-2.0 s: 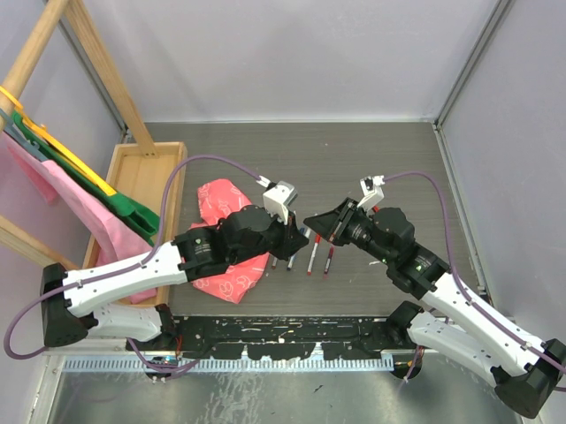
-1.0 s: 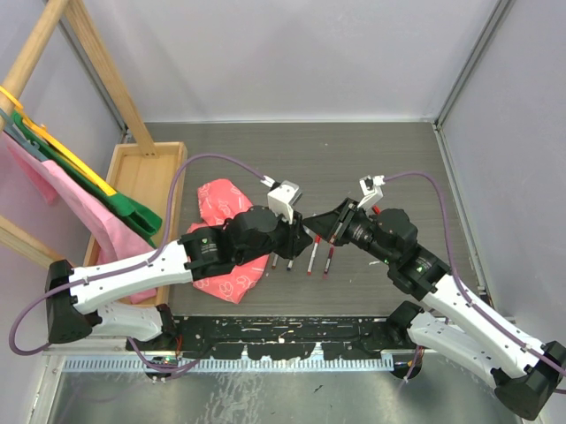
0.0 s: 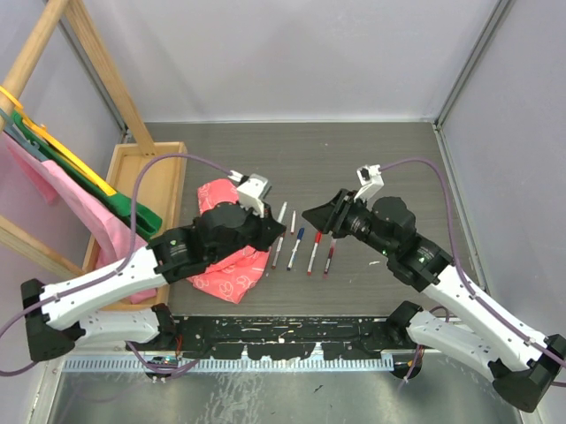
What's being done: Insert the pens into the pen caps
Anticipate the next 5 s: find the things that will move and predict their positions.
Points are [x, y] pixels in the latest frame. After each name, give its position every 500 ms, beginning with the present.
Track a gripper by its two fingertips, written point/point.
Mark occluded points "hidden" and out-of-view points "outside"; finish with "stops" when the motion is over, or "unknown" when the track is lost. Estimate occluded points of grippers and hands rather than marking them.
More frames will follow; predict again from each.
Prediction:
white marker with black end: [280, 216] [259, 224] [248, 234] [238, 241] stops
robot's left gripper: [281, 225]/[283, 226] [250, 237]/[252, 239] [238, 249]/[241, 251] stops
robot's right gripper: [305, 212]/[312, 212] [329, 211]/[339, 212] [359, 206]/[375, 212] [373, 209]/[388, 222] [370, 209]/[385, 221] [369, 210]/[383, 221] [372, 211]/[383, 221] [375, 216]/[381, 221] [378, 219]/[381, 221] [370, 223]/[374, 225] [338, 224]/[342, 224]

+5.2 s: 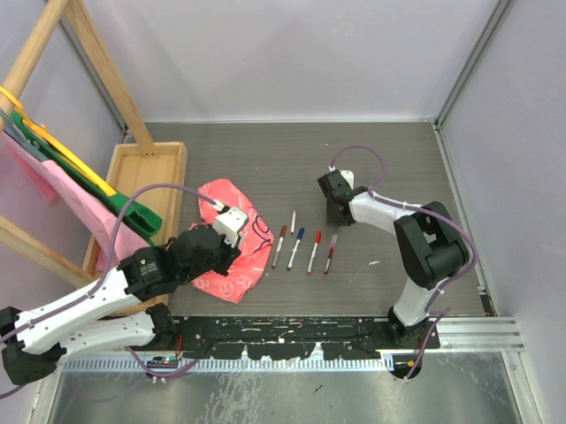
white marker with black end: [241, 240] [241, 240] [241, 240] [241, 240] [240, 237] [245, 228] [258, 224] [290, 229] [307, 225] [314, 230] [314, 231]
black pen cap: hidden [340, 216] [340, 216] [340, 216] [344, 218] [349, 209] [343, 200] [333, 197] [337, 193] [331, 202] [329, 203]
robot's left gripper: [237, 249]/[239, 251] [237, 249]/[239, 251] [237, 249]/[239, 251] [237, 249]/[239, 251] [237, 245]/[240, 247] [245, 237]/[248, 238] [259, 234]/[262, 235] [291, 241]/[293, 242] [311, 236]/[312, 238] [318, 241]/[319, 243] [318, 242]/[319, 244]
robot's right gripper: [337, 223]/[341, 223] [337, 218]/[345, 218] [334, 215]/[343, 215] [338, 214]/[343, 215] [344, 216]/[348, 216] [352, 199]/[356, 200] [344, 193]/[347, 194] [336, 191]/[337, 190] [339, 187]/[339, 185] [333, 196]/[333, 194] [330, 196]/[330, 193]

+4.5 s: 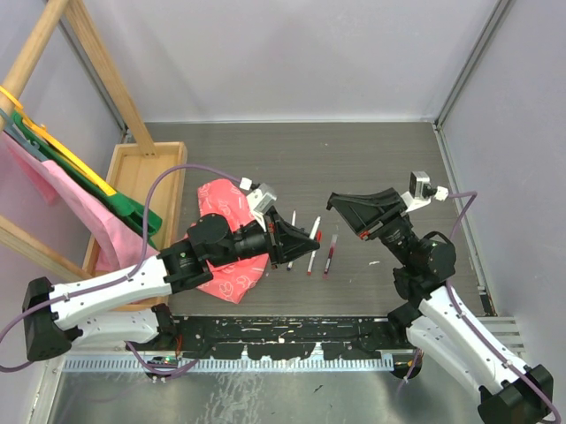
black pen cap: [331, 202] [329, 203] [328, 204] [326, 205] [324, 207] [324, 208] [324, 210] [322, 211] [321, 213] [321, 216] [321, 220]
robot's right gripper: [333, 196]/[333, 194] [330, 196]/[330, 193] [329, 197]/[329, 195] [328, 198]/[327, 196] [326, 200]/[326, 198] [326, 201]/[326, 199] [326, 202]/[325, 200] [323, 205]/[323, 203] [321, 206]/[320, 204] [320, 211]/[320, 209] [320, 217]/[320, 214]

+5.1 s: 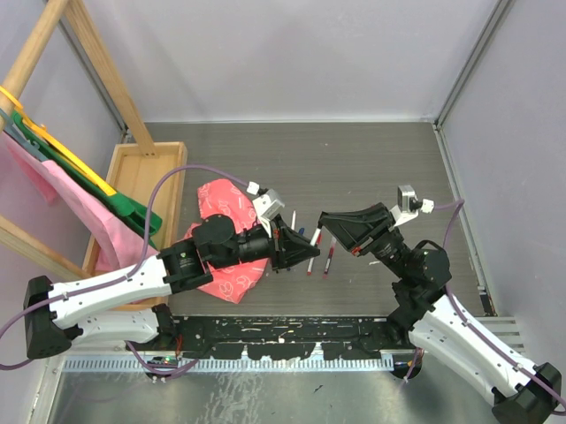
white marker with black end: [316, 237] [315, 219] [311, 222] [312, 225] [312, 226] [312, 222] [313, 223] [312, 232] [297, 217] [281, 211] [274, 221]
black pen cap: [321, 221] [320, 204] [317, 206] [317, 209] [316, 210] [318, 205] [320, 206] [315, 216] [297, 200] [281, 194] [275, 205]
robot's left gripper: [317, 244]/[318, 246] [318, 231]/[319, 234] [315, 233]/[316, 235] [316, 237]/[317, 239] [316, 238]/[317, 241] [311, 227]/[313, 230] [318, 227]/[320, 230] [317, 243]/[319, 245] [303, 223]/[305, 225] [287, 217]/[288, 220] [283, 234]/[285, 236]
robot's right gripper: [319, 217]/[319, 214] [311, 221]/[311, 215] [315, 210]/[320, 199] [310, 204]/[316, 195] [311, 202]/[313, 199] [309, 196]/[310, 193] [312, 199]/[313, 197] [306, 216]/[307, 213] [285, 216]/[289, 210] [293, 224]/[300, 213] [311, 231]/[325, 225]

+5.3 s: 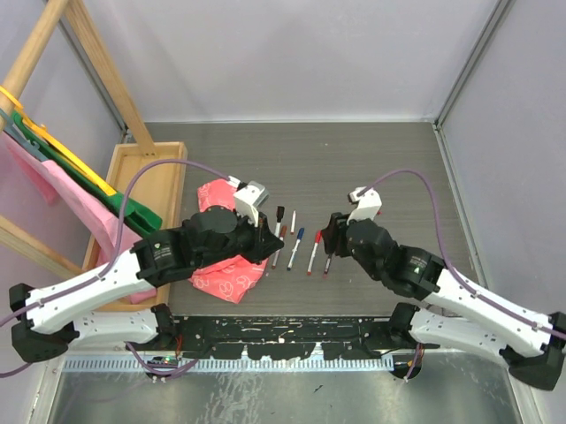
white marker with black end: [278, 229] [292, 231] hidden [348, 262] [346, 264] [343, 266] stops
black pen cap: [280, 214] [296, 218] hidden hidden hidden hidden hidden hidden hidden [346, 250] [346, 250]
robot's left gripper: [279, 240]/[282, 242] [290, 244]/[292, 245] [317, 250]/[320, 250] [346, 262]/[348, 262] [345, 269]/[348, 270] [340, 271]/[345, 272] [340, 271]/[346, 272] [338, 267]/[345, 269] [333, 249]/[341, 252] [297, 217]/[305, 220] [291, 215]/[299, 218]
robot's right gripper: [323, 231]/[341, 228] [357, 225]/[374, 231] [379, 207]/[400, 217] [415, 203]/[438, 214] [413, 204]/[437, 215] [407, 206]/[432, 216] [404, 207]/[428, 217] [403, 207]/[427, 217] [394, 211]/[418, 220] [382, 220]/[406, 228] [378, 224]/[401, 231]

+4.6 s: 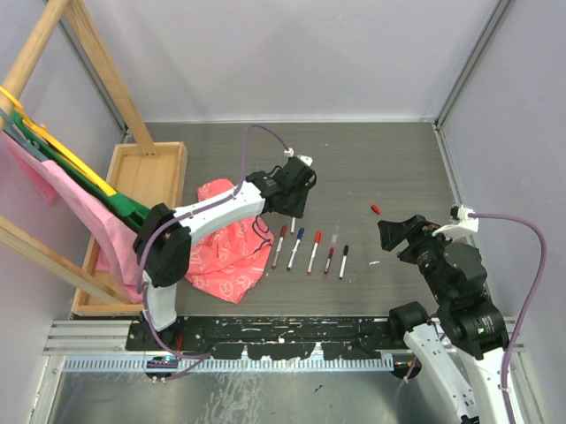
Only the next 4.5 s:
white marker with red tip: [293, 222] [293, 222] [293, 222] [292, 222] [299, 213] [303, 214] [306, 222] [307, 220] [308, 214] [309, 210]
robot's left gripper: [292, 211]/[301, 214] [291, 216]/[300, 218] [288, 216]/[295, 218] [291, 220]/[294, 221] [296, 220]/[299, 220] [300, 181]/[303, 181] [302, 213]/[304, 213] [308, 216]/[310, 217] [308, 213]/[310, 214] [308, 211]/[310, 212]
robot's right gripper: [381, 221]/[404, 228] [379, 225]/[401, 232] [377, 226]/[400, 234] [377, 227]/[399, 235] [377, 227]/[399, 235] [367, 226]/[388, 231] [340, 212]/[348, 214] [309, 234]/[315, 234] [302, 233]/[310, 234] [302, 229]/[305, 229]

